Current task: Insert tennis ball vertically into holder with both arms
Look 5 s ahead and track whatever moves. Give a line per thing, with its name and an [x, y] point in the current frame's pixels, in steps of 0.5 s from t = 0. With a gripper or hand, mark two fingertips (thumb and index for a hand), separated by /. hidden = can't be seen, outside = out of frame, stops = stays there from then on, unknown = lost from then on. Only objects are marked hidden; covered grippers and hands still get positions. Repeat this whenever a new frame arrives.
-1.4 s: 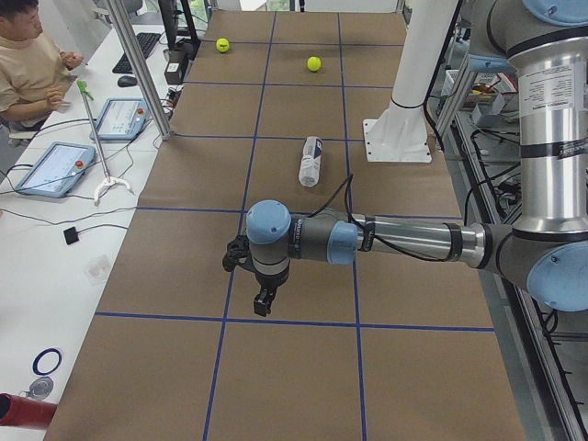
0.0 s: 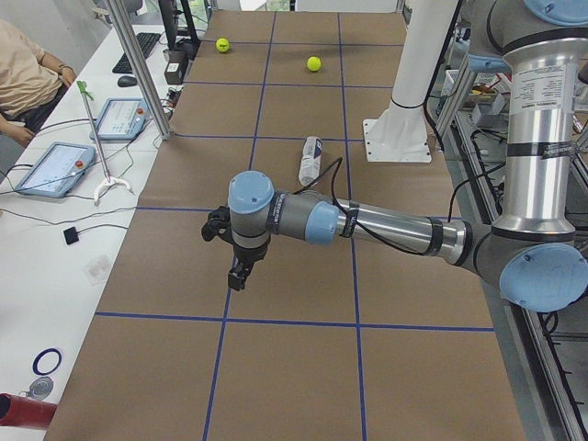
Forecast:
robot's left gripper: [241, 286]/[259, 259] [207, 258]/[230, 235] [196, 215]/[222, 199] [215, 158]/[241, 151] [252, 138]/[276, 134] [275, 138]/[298, 136] [283, 134]/[305, 134] [294, 135]/[316, 138] [303, 138]/[324, 141] [306, 142]/[326, 145] [306, 145]/[326, 147]

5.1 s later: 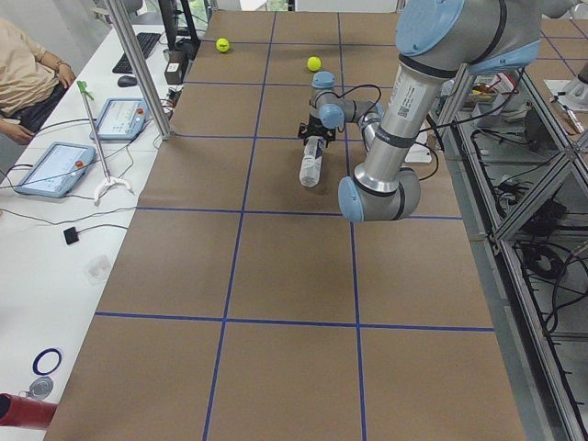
clear tennis ball can: [311, 161] [312, 160] [312, 159] [308, 144] [299, 115] [291, 97] [283, 84] [277, 87] [271, 96] [268, 102] [269, 102]
hand on the right: [62, 79]/[68, 85] [64, 78]/[70, 83] [66, 76]/[72, 80] stops
robot's left gripper: [306, 145]/[326, 147] [307, 147]/[327, 150] [307, 148]/[325, 150] [307, 131]/[323, 133] [294, 94]/[312, 96] [289, 63]/[307, 65] [281, 52]/[298, 52] [262, 54]/[279, 52] [256, 75]/[273, 71] [257, 83]/[273, 78] [258, 84]/[274, 78]
robot's right gripper: [292, 12]/[290, 5] [292, 12]/[290, 5] [291, 12]/[290, 4] [291, 12]/[290, 4] [291, 12]/[289, 4] [290, 12]/[288, 4] [290, 12]/[288, 4] [288, 11]/[286, 3] [283, 8]/[284, 2] [283, 19]/[287, 14] [299, 40]/[303, 33]

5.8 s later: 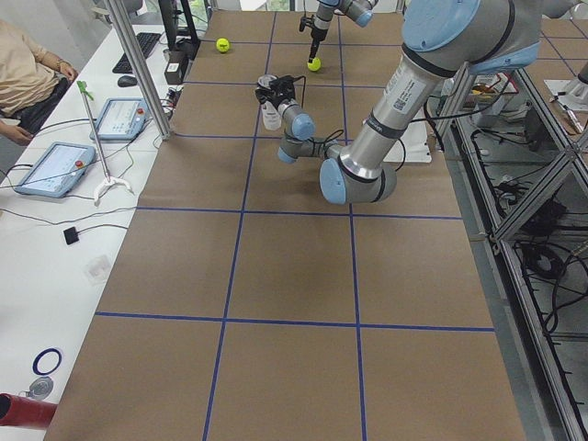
clear tennis ball can: [270, 103] [271, 106] [272, 108] [273, 111] [275, 112] [277, 113] [279, 114] stops
yellow tennis ball: [314, 63] [314, 63] [314, 63] [314, 63] [306, 62] [298, 61] [288, 56] [277, 44] [275, 49] [273, 54] [272, 66]
robot's left gripper: [259, 84]/[275, 78] [259, 84]/[275, 79] [260, 86]/[276, 81] [262, 92]/[278, 87] [265, 95]/[280, 89] [265, 95]/[281, 90] [268, 95]/[285, 90] [268, 96]/[286, 90] [268, 97]/[287, 91] [268, 99]/[288, 93] [269, 102]/[288, 95]
robot's right gripper: [311, 63]/[314, 54] [314, 68]/[316, 58] [316, 71]/[318, 60] [317, 72]/[318, 62] [316, 72]/[317, 65] [306, 73]/[307, 67] [290, 60]/[292, 57] [279, 49]/[282, 46] [276, 51]/[281, 49] [274, 58]/[279, 55] [271, 73]/[277, 67]

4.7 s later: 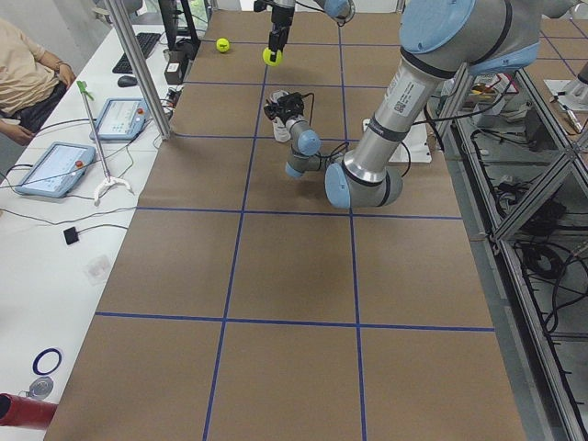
yellow tennis ball: [272, 56] [273, 71] [274, 82] [279, 86] [281, 100] [280, 120] [280, 133] stops
robot's right gripper: [273, 62]/[279, 58] [270, 78]/[277, 72] [276, 91]/[282, 84] [281, 94]/[287, 86] [282, 93]/[290, 82] [280, 89]/[288, 78] [266, 67]/[271, 57] [248, 46]/[251, 37] [236, 42]/[237, 33] [237, 41]/[238, 32] [234, 46]/[236, 35]

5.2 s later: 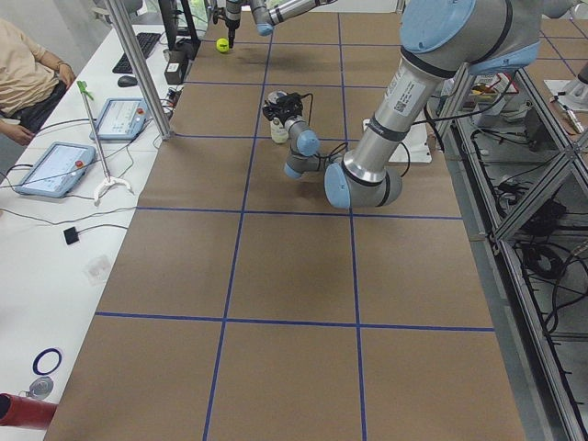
yellow tennis ball: [222, 45] [222, 45] [222, 45] [222, 45] [222, 45] [222, 45] [219, 42] [214, 40] [217, 38] [224, 39] [243, 48]
robot's right gripper: [233, 48]/[234, 36] [231, 51]/[232, 37] [228, 50]/[228, 36] [225, 51]/[226, 36] [226, 53]/[226, 37] [226, 50]/[226, 40] [222, 48]/[222, 38] [218, 44]/[218, 35] [218, 41]/[219, 33] [226, 40]/[228, 35] [245, 48]/[249, 45]

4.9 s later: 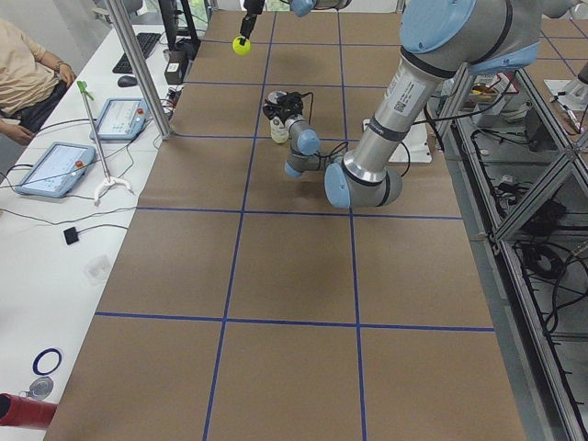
yellow tennis ball: [242, 46] [257, 63] [270, 81] [274, 103] [278, 124] [278, 124] [278, 124] hidden hidden hidden hidden
robot's left gripper: [267, 100]/[287, 94] [267, 100]/[287, 94] [268, 100]/[287, 94] [268, 100]/[287, 94] [267, 100]/[287, 94] [267, 100]/[287, 94] [267, 99]/[287, 92] [268, 92]/[288, 86] [265, 79]/[286, 73] [247, 76]/[269, 71] [213, 93]/[236, 89]
robot's right gripper: [243, 47]/[247, 43] [260, 63]/[264, 60] [272, 78]/[276, 73] [275, 83]/[279, 78] [276, 83]/[281, 75] [277, 81]/[282, 74] [268, 72]/[273, 63] [256, 49]/[258, 39] [253, 26]/[253, 16] [257, 9]/[256, 0] [269, 4]/outside

